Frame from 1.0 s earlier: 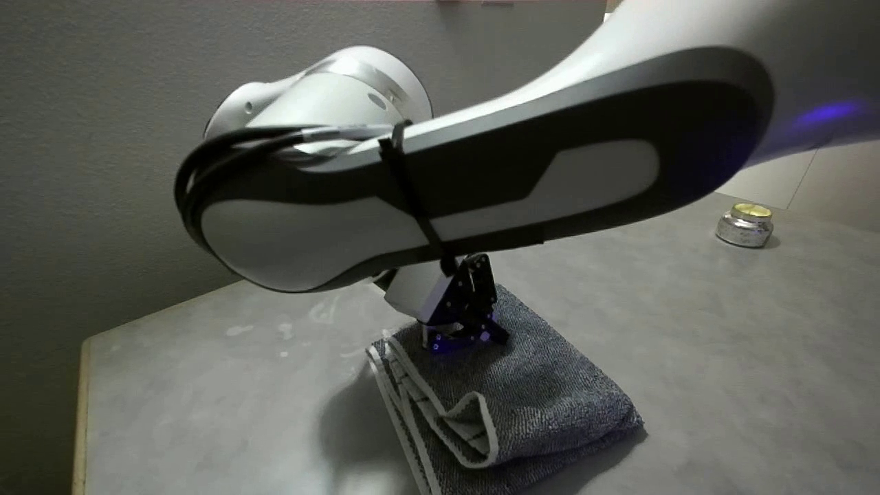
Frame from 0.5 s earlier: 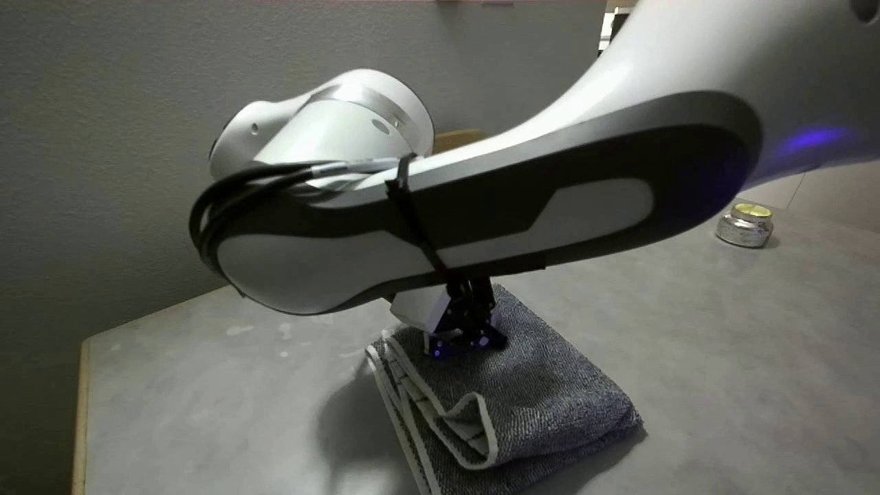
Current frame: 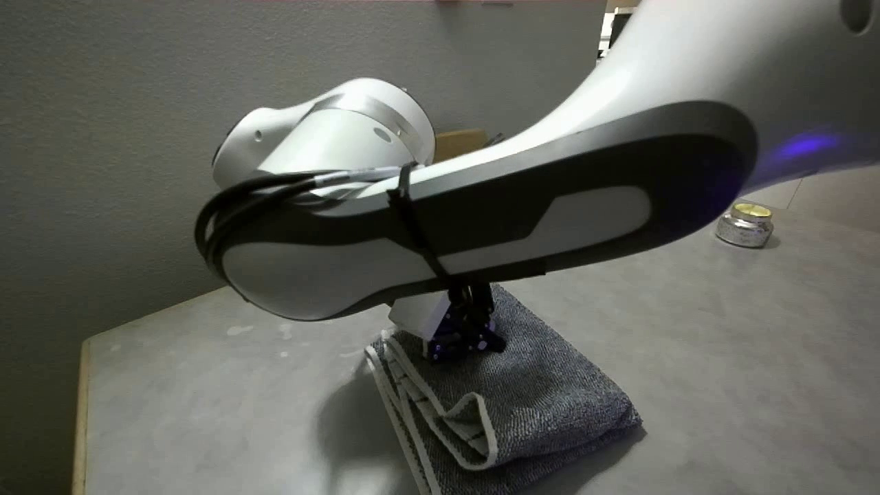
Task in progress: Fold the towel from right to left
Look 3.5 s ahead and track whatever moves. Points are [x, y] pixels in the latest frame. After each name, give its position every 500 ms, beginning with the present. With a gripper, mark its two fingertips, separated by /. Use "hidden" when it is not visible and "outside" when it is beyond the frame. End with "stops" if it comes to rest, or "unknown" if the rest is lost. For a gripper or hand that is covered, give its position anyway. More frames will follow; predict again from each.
gripper: [498, 346]/[498, 347] [499, 338]/[495, 349] [501, 327]/[491, 353] [501, 325]/[490, 354] [512, 255]/[481, 317] [537, 189]/[482, 252] [472, 199]/[402, 236] unknown

